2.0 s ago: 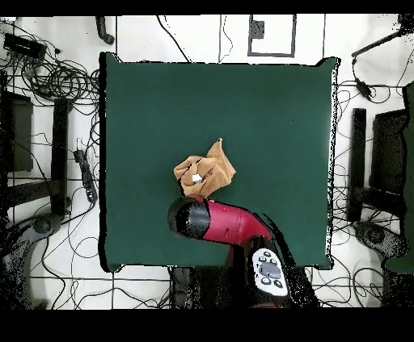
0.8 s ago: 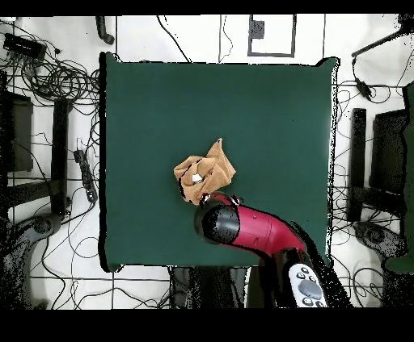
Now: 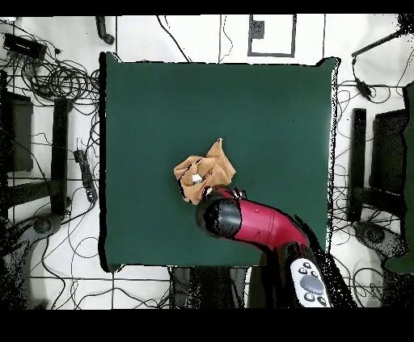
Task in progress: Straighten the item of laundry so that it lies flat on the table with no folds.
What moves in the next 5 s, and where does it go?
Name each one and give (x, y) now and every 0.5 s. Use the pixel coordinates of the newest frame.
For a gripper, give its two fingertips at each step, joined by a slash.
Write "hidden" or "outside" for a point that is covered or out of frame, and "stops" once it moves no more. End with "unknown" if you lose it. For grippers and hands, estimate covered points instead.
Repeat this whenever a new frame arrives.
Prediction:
gripper: (216, 190)/(229, 192) (220, 179)/(233, 181) (220, 172)/(233, 174) (211, 171)/(224, 172) (209, 169)/(222, 169) (211, 166)/(224, 167) (207, 170)/(220, 170) stops

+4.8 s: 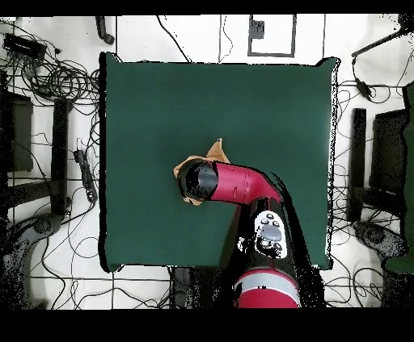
gripper: (205, 173)/(217, 173) (204, 171)/(217, 171) (204, 168)/(217, 168) (201, 165)/(214, 165) (196, 164)/(209, 164) (196, 164)/(209, 165) (196, 164)/(209, 164) (197, 163)/(210, 163) stops

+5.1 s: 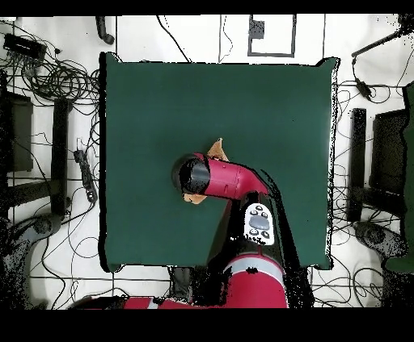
gripper: (199, 161)/(212, 162) (200, 161)/(212, 162) (200, 160)/(212, 161) (200, 160)/(212, 160) (200, 160)/(212, 160) (200, 160)/(212, 161) (205, 160)/(218, 161) (211, 160)/(224, 161) (211, 160)/(224, 161) (210, 163)/(222, 164) (207, 164)/(220, 166)

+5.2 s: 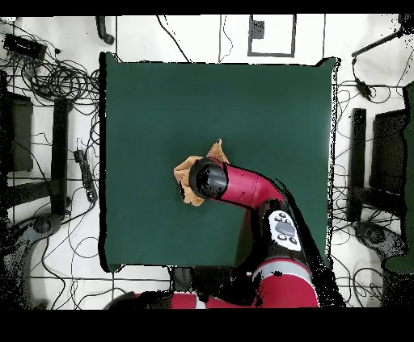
gripper: (206, 165)/(219, 167) (205, 166)/(217, 168) (203, 166)/(215, 168) (203, 166)/(215, 168) (203, 166)/(215, 168) (203, 166)/(215, 168) (203, 166)/(215, 168) (208, 167)/(209, 167) (207, 167)/(207, 167) (207, 167)/(207, 167) (204, 165)/(205, 165)

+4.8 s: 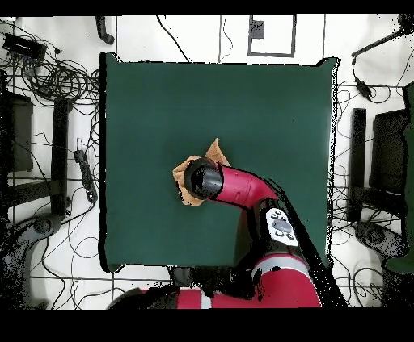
gripper: (205, 166)/(205, 166) (203, 162)/(204, 162) (204, 163)/(205, 163) (204, 163)/(205, 163) (204, 164)/(205, 164) (205, 164)/(206, 164) (205, 164)/(206, 164) (205, 164)/(206, 164) (205, 164)/(206, 164) (207, 162)/(207, 162) (212, 161)/(212, 161)

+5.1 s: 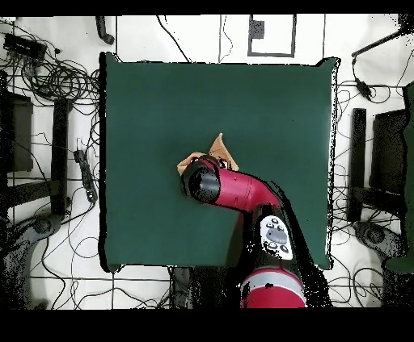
tan cloth towel: (208, 169) (209, 168) (211, 167) (212, 167) (216, 166) (221, 165) stops
gripper: (212, 161)/(212, 161) (212, 161)/(213, 161) (213, 162)/(213, 162) (213, 162)/(214, 162) (217, 161)/(218, 161) (223, 158)/(224, 158) (226, 157)/(226, 158) (227, 156)/(227, 156) (224, 153)/(224, 154) stops

